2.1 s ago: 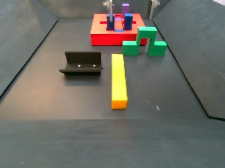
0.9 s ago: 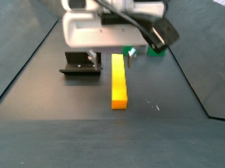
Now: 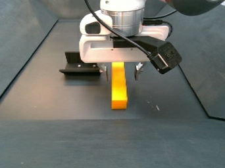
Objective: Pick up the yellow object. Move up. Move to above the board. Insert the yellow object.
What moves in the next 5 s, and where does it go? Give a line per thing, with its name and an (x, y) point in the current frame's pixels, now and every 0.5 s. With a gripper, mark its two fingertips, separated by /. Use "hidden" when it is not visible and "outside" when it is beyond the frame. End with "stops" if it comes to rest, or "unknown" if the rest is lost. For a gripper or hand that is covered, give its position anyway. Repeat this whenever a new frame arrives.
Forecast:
long yellow block: (119, 81) (119, 81) (119, 81) (119, 81) (124, 80) (127, 81) (128, 83) (132, 67) (138, 39) (141, 22) hidden
gripper: (107, 79)/(134, 78) (109, 78)/(135, 78) (110, 81)/(137, 81) (111, 81)/(137, 81) (118, 81)/(130, 81) (119, 81)/(131, 81) (120, 84)/(132, 84) (121, 82)/(134, 81) (123, 56)/(138, 56) outside outside

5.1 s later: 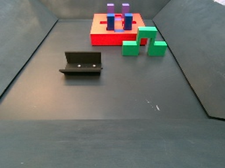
long yellow block: hidden hidden hidden hidden hidden hidden (118, 1) (117, 4) stops
gripper: outside outside outside outside outside outside outside (112, 3)/(121, 4) (111, 7)/(120, 7) (110, 5)/(118, 6) (112, 6)/(120, 6)

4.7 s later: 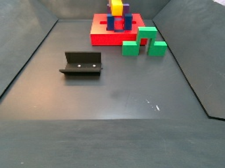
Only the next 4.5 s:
long yellow block: (116, 5) (118, 5) (119, 5) (119, 6) (119, 7) (119, 9) (119, 12) (119, 15) (119, 17) (119, 20)
gripper: (110, 5)/(119, 6) (112, 6)/(121, 6) (113, 6)/(122, 7) (114, 7)/(122, 7) (113, 9)/(122, 9) (113, 11)/(121, 10) (115, 14)/(123, 14) (114, 17)/(122, 16) (114, 19)/(122, 19) (114, 22)/(122, 21)

